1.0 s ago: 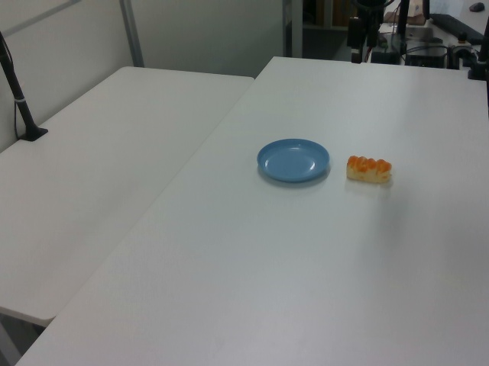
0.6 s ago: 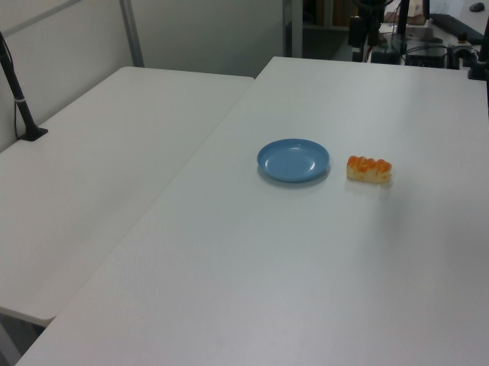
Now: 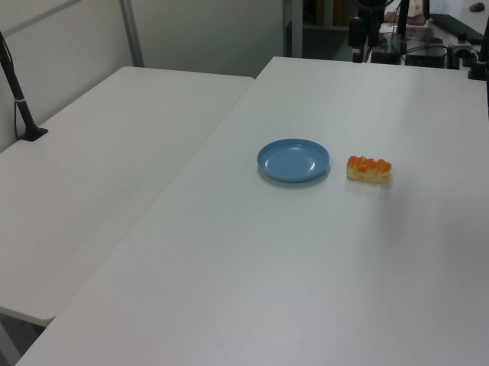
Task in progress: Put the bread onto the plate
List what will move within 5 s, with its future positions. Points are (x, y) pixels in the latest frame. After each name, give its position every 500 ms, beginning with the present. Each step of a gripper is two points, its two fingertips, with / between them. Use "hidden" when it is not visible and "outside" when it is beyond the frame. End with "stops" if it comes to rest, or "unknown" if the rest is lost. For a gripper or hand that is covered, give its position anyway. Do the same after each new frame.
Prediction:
bread roll: (369, 169) (369, 169) (369, 169) (369, 169) (369, 169) (366, 167) (350, 147) (314, 138) (296, 154) (292, 159) (292, 159)
gripper: (372, 47)/(358, 62) (378, 74)/(366, 90) (381, 124)/(372, 142) (379, 148)/(371, 167) (373, 159)/(365, 178) (371, 170)/(367, 181) (351, 140)/(348, 145) (314, 138)/(310, 144) (297, 154)/(293, 160) (293, 144)/(281, 161) (319, 88)/(306, 105)

